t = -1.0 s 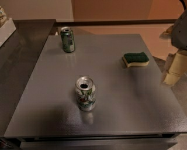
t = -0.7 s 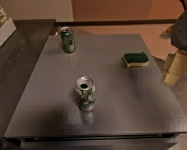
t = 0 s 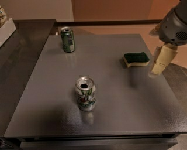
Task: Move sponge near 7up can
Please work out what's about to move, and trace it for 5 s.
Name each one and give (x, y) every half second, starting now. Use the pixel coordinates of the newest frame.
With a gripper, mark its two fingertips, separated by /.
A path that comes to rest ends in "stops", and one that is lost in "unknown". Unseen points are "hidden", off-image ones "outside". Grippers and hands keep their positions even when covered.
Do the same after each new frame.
green and yellow sponge: (136, 60) (136, 60) (136, 60) (136, 60) (136, 60) (136, 60) (136, 61) (137, 62) (138, 61) (136, 68) (131, 78)
robot gripper: (153, 76)/(152, 33) (144, 69)/(144, 32) (139, 65)/(139, 33) (137, 68)/(137, 39) (136, 71)/(136, 44) (136, 73)/(135, 48) (135, 70)/(134, 52) (134, 67)/(134, 55) (134, 67)/(136, 54) (132, 75)/(132, 61) (129, 85)/(127, 70)

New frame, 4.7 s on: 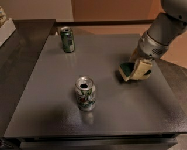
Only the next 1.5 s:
green and yellow sponge: (135, 71) (130, 82) (125, 90) (119, 93)
robot gripper: (131, 78)/(130, 64) (128, 89)/(125, 73) (124, 98)/(120, 81) (118, 101)/(114, 84)

